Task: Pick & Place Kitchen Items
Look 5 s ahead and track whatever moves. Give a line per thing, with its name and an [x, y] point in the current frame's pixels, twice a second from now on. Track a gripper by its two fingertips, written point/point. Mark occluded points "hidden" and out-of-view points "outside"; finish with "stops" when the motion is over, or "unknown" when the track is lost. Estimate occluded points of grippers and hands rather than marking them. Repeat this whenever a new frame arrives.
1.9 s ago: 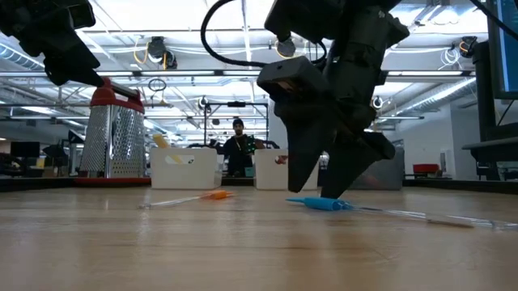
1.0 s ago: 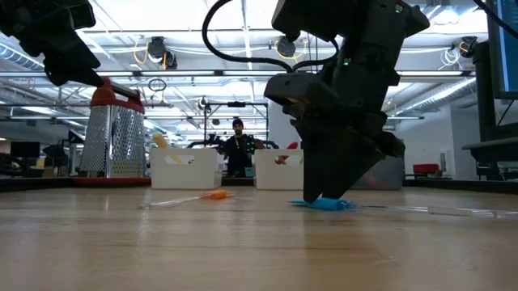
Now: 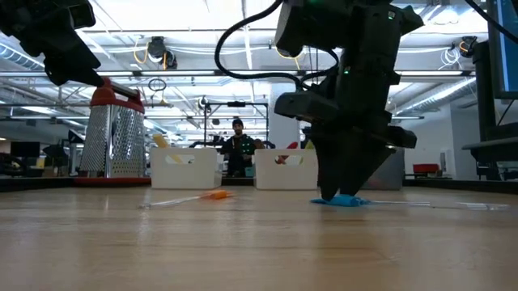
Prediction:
blue basting brush with clear handle: [406, 203] [418, 201] [423, 201] [423, 201] [422, 202] [422, 202] [422, 202] [422, 202] [421, 203] [419, 203] [417, 201]
robot's right gripper: [383, 235]/[394, 228] [397, 228]/[402, 224] [413, 220]/[414, 220] [415, 217]/[415, 217] [380, 170]/[389, 167] [358, 152]/[382, 163] [361, 178]/[378, 181] [403, 240]/[409, 231] [393, 236]/[401, 229] [401, 230]/[407, 225] [401, 206]/[402, 206]

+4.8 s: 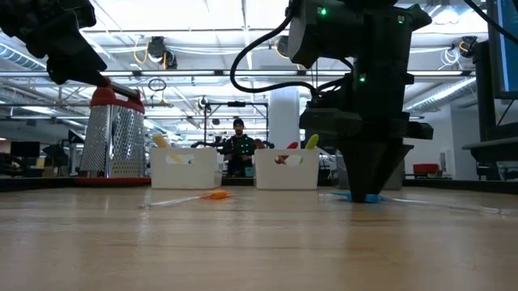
blue basting brush with clear handle: [418, 203] [414, 199] [410, 195] [409, 194] [409, 194] [409, 194] [409, 194] [409, 193] [409, 192] [411, 192] [417, 192]
robot's left gripper: [110, 86]/[107, 70] [110, 86]/[108, 70] [112, 84]/[111, 69] [113, 84]/[112, 69] [112, 85]/[114, 68] [113, 85]/[115, 69] [113, 85]/[115, 69] [113, 85]/[115, 69] [113, 86]/[114, 71] [113, 90]/[114, 76] [114, 92]/[115, 78]
robot's right gripper: [401, 224]/[407, 219] [385, 153]/[386, 153] [356, 107]/[357, 107] [331, 132]/[331, 132] [330, 127]/[330, 127] [345, 131]/[343, 137] [367, 169]/[360, 172] [362, 173]/[358, 173] [379, 222]/[375, 213] [392, 225]/[389, 216] [380, 210]/[380, 203]

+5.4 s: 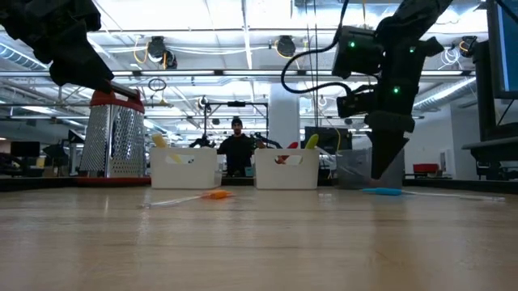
blue basting brush with clear handle: [431, 194] [432, 193] [432, 192] [432, 192] [433, 192] [426, 180] [414, 160] [402, 140] [372, 99] [368, 120] [367, 144]
robot's right gripper: [375, 178]/[376, 173] [387, 194]/[389, 188] [417, 224]/[422, 217] [418, 222]/[419, 221] [415, 216]/[416, 215] [411, 211]/[411, 211] [393, 180]/[393, 180] [368, 148]/[368, 148] [353, 99]/[353, 99] [355, 133]/[355, 133] [357, 152]/[357, 153]

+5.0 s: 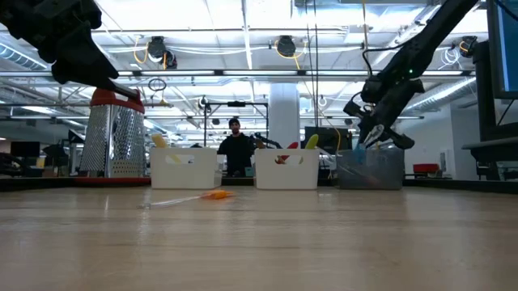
blue basting brush with clear handle: [367, 144] [375, 156] stops
robot's left gripper: [118, 89]/[120, 77] [117, 89]/[119, 77] [117, 88]/[116, 74] [140, 52]/[140, 28] [173, 55]/[176, 32] [184, 84]/[195, 71] [190, 140]/[218, 133] [190, 145]/[219, 138] [190, 144]/[221, 137] [212, 140]/[241, 129] [214, 139]/[242, 130]
robot's right gripper: [357, 152]/[357, 153] [357, 155]/[365, 159] [360, 131]/[364, 134] [371, 103]/[371, 103] [372, 68]/[372, 68] [381, 73]/[381, 73] [385, 80]/[385, 80] [384, 69]/[384, 69] [411, 70]/[411, 70] [404, 81]/[404, 81] [391, 93]/[391, 93]

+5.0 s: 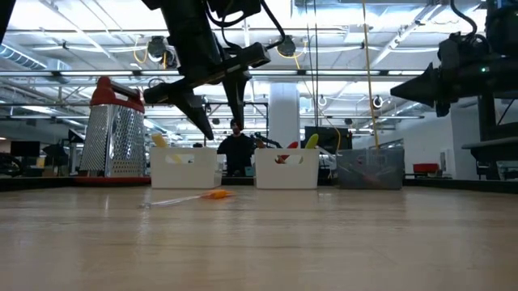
orange basting brush with clear handle: [189, 200] [189, 200] [189, 200] [185, 199] [177, 196] [178, 192] [188, 192] [241, 172] [332, 108] [354, 84] [349, 87]
robot's left gripper: [214, 139]/[242, 130] [229, 139]/[258, 125] [217, 158]/[260, 143] [201, 214]/[243, 212] [193, 222]/[211, 224] [203, 219]/[207, 219] [221, 193]/[221, 193] [252, 172]/[252, 172] [327, 108]/[327, 108] [328, 81]/[328, 81] [320, 83]/[320, 83]
robot's right gripper: [391, 93]/[391, 93] [392, 98]/[392, 98] [392, 97]/[392, 97] [392, 97]/[392, 97] [392, 97]/[392, 97] [392, 97]/[392, 97] [391, 96]/[391, 96] [391, 97]/[391, 97] [394, 91]/[394, 92] [394, 66]/[389, 83] [376, 71]/[371, 96]

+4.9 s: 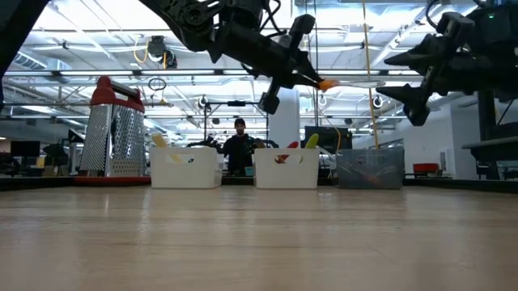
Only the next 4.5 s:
orange basting brush with clear handle: [350, 84] [342, 97] [341, 98] [340, 104] [338, 111] [342, 111] [351, 114] [377, 128] [379, 146] [378, 158]
robot's left gripper: [322, 81]/[322, 81] [315, 89]/[316, 89] [314, 91]/[315, 91] [312, 96]/[312, 96] [311, 97]/[312, 95] [306, 102]/[315, 85] [306, 107]/[318, 81] [311, 100]/[324, 74] [319, 93]/[333, 67] [320, 91]/[334, 66]
robot's right gripper: [382, 66]/[376, 92] [348, 82]/[349, 102] [328, 92]/[331, 110] [325, 109]/[326, 115] [326, 112]/[326, 113] [326, 112]/[326, 113] [341, 117]/[341, 118] [375, 133]/[375, 133] [374, 149]/[375, 149] [368, 151]/[376, 155]

